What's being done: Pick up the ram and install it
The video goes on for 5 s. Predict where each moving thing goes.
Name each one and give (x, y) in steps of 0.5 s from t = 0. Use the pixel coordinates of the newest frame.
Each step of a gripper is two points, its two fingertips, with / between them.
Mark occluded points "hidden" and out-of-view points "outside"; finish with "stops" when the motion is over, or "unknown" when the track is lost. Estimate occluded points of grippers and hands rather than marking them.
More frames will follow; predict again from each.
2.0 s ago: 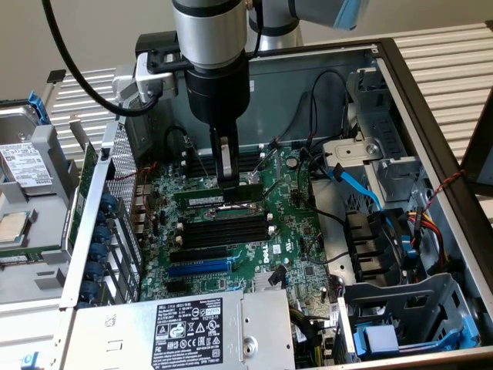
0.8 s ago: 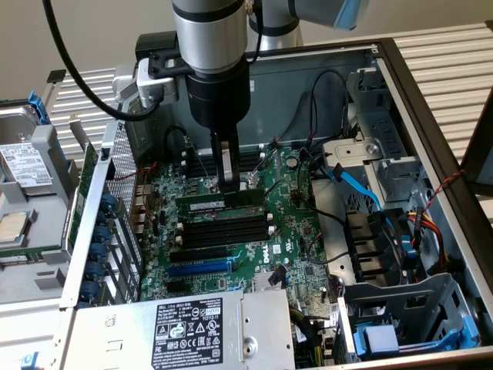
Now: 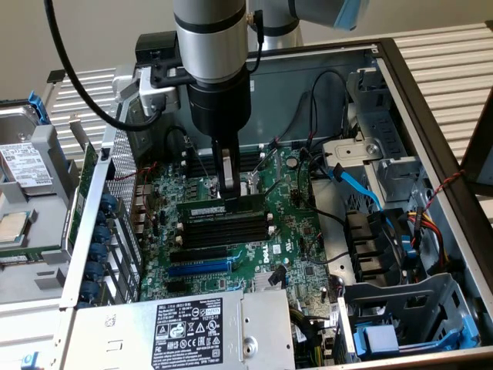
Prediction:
green RAM stick: (221, 207) (222, 210) (222, 213) (222, 214) (223, 215) (223, 217) (223, 218) (223, 219) stops
black gripper: (232, 211)/(231, 207) (232, 214)/(232, 209) (233, 216)/(232, 211) (233, 217)/(232, 213) (234, 219)/(233, 214) (234, 221)/(233, 216) (234, 222)/(234, 217) stops

